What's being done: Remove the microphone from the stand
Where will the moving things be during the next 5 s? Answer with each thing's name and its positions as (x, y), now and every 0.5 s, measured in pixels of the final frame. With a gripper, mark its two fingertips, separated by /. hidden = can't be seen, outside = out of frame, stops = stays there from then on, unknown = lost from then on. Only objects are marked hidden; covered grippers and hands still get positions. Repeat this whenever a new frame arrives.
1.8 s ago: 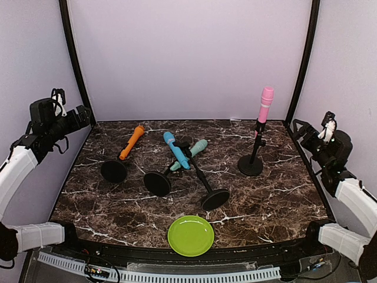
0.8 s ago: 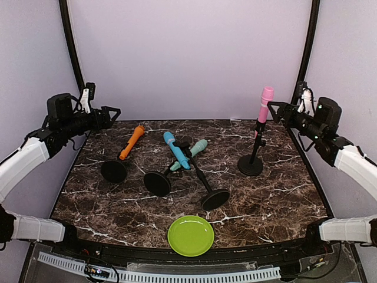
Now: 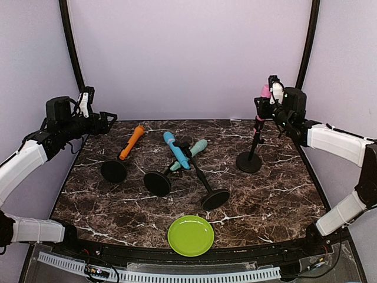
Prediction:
pink microphone: (263, 109) (255, 100) (246, 109) (241, 124) (241, 126) (242, 127) (242, 127) (242, 127) (240, 126) (241, 125) (237, 124)
black microphone stand with top clip: (252, 152) (244, 147) (239, 158) (237, 172) (237, 173) (237, 173) (237, 173) (237, 173) (237, 173) (235, 172) (234, 171)
left gripper: (117, 116)/(114, 114) (128, 121)/(124, 120) (152, 141)/(146, 138) (159, 151)/(151, 137) (162, 144)/(152, 131) (170, 138)/(158, 127) (187, 135)/(174, 124) (190, 133)/(180, 126) (189, 132)/(182, 129) (189, 132)/(182, 129) (191, 129)/(183, 125)
right gripper: (254, 100)/(260, 98) (246, 91)/(253, 90) (235, 101)/(242, 96) (229, 117)/(236, 112) (233, 119)/(246, 111) (244, 121)/(259, 113) (252, 133)/(260, 129) (246, 147)/(250, 144) (237, 156)/(241, 152) (236, 155)/(240, 151) (234, 154)/(238, 151)

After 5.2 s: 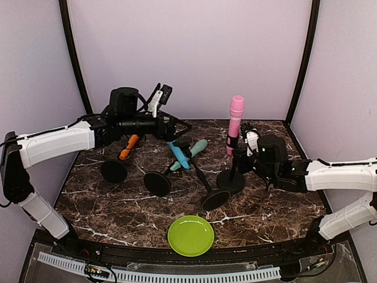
pink microphone: (234, 124) (220, 124) (217, 124) (217, 124) (214, 125) (214, 126) (214, 126) (214, 125) (214, 125) (214, 125) (210, 126)
black microphone stand with top clip: (233, 170) (220, 169) (217, 170) (216, 170) (214, 172) (214, 172) (214, 172) (213, 172) stops
left gripper: (192, 127)/(184, 123) (204, 119)/(195, 113) (221, 120)/(209, 109) (225, 113)/(213, 103) (227, 116)/(217, 109) (228, 116)/(219, 110) (228, 117)/(219, 110) (228, 116)/(219, 110) (228, 117)/(219, 110) (228, 117)/(219, 111) (223, 118)/(213, 111)
right gripper: (232, 154)/(236, 150) (219, 153)/(224, 149) (217, 153)/(222, 149) (216, 153)/(221, 149) (213, 154)/(218, 151) (213, 154)/(218, 151) (213, 154)/(218, 151) (213, 155)/(217, 151) (212, 155)/(217, 151) (212, 154)/(217, 151) (209, 154)/(214, 150)

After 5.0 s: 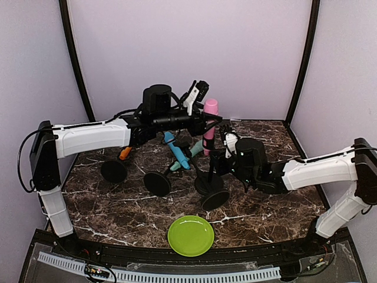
pink microphone: (210, 126) (208, 124) (206, 124) (204, 124) (201, 123) (200, 123) (196, 124) (195, 122) stops
black microphone stand with top clip: (211, 172) (209, 171) (207, 171) (207, 170) (206, 170) (206, 170) (205, 170) stops
left gripper: (223, 119)/(213, 111) (221, 116)/(212, 110) (218, 116)/(209, 110) (216, 117)/(207, 110) (211, 114)/(203, 108) (210, 114)/(201, 108) (205, 115)/(197, 109) (204, 113)/(196, 107) stops
right gripper: (209, 154)/(214, 150) (207, 154)/(212, 150) (206, 154)/(211, 150) (205, 153)/(210, 150) (204, 153)/(208, 149) (203, 153)/(208, 149) (201, 153)/(206, 149) stops

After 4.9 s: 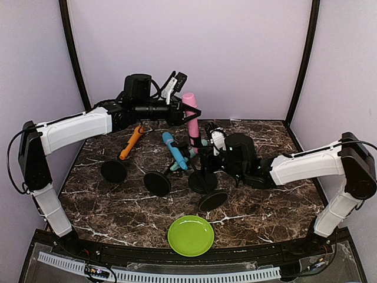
pink microphone: (193, 121) (193, 120) (193, 120) (193, 111) (192, 101) (180, 94) (164, 94) (166, 118) (176, 133) (179, 137) (181, 138)
left gripper: (201, 112)/(193, 106) (203, 110)/(194, 105) (202, 111)/(193, 105) (201, 100)/(193, 95) (201, 88)/(191, 83) (187, 81)/(177, 77) (171, 81)/(159, 78) (172, 103)/(164, 98) (182, 117)/(178, 111) (185, 119)/(183, 114) (186, 120)/(184, 115)
right gripper: (200, 152)/(204, 149) (199, 152)/(204, 149) (200, 152)/(205, 149) (200, 152)/(205, 149) (201, 152)/(206, 149) (203, 153)/(207, 149) (203, 155)/(208, 151) (199, 148)/(206, 145) (186, 151)/(195, 141) (175, 153)/(185, 144) (174, 151)/(182, 145)

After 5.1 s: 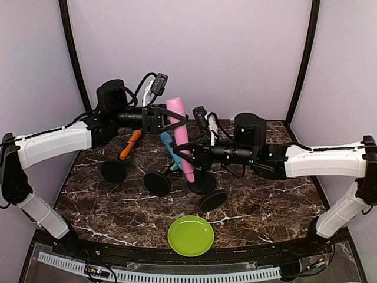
pink microphone: (181, 138) (221, 121) (249, 142) (252, 162) (249, 166) stops
left gripper: (187, 120)/(184, 115) (177, 107)/(170, 101) (169, 108)/(164, 106) (167, 111)/(163, 108) (167, 113)/(163, 111) (168, 115)/(163, 113) (169, 124)/(163, 120) (170, 132)/(162, 127) (174, 144)/(166, 138) (176, 145)/(169, 138) (178, 144)/(171, 138)
right gripper: (173, 150)/(181, 146) (209, 130)/(217, 127) (240, 146)/(246, 143) (247, 167)/(255, 164) (243, 171)/(253, 168) (241, 171)/(253, 169) (242, 163)/(251, 159) (244, 155)/(248, 148) (243, 148)/(247, 140) (242, 146)/(246, 139) (241, 144)/(246, 137)

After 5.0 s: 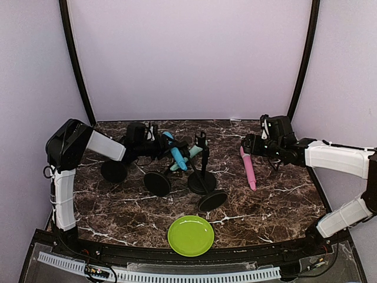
blue microphone: (175, 150) (175, 150) (176, 148) (170, 139) (171, 137) (173, 137) (178, 128) (183, 117) (187, 114) (192, 115) (203, 117)
black microphone stand with side clamp: (201, 181) (201, 181) (200, 179) (196, 175) (194, 179) (191, 181) (195, 175) (200, 164) (202, 163) (206, 167) (216, 168)
left gripper: (178, 144)/(171, 138) (178, 144)/(172, 139) (180, 139)/(173, 134) (175, 130)/(167, 126) (177, 129)/(171, 126) (181, 132)/(174, 127) (188, 124)/(180, 119) (192, 113)/(184, 107) (195, 109)/(188, 104) (198, 110)/(192, 104) (201, 114)/(197, 106)
right gripper: (241, 144)/(246, 137) (241, 146)/(246, 139) (241, 144)/(246, 139) (245, 141)/(251, 135) (245, 136)/(251, 133) (241, 133)/(247, 131) (231, 138)/(237, 135) (206, 147)/(213, 141) (197, 146)/(204, 142) (199, 144)/(206, 142) (210, 146)/(217, 144)

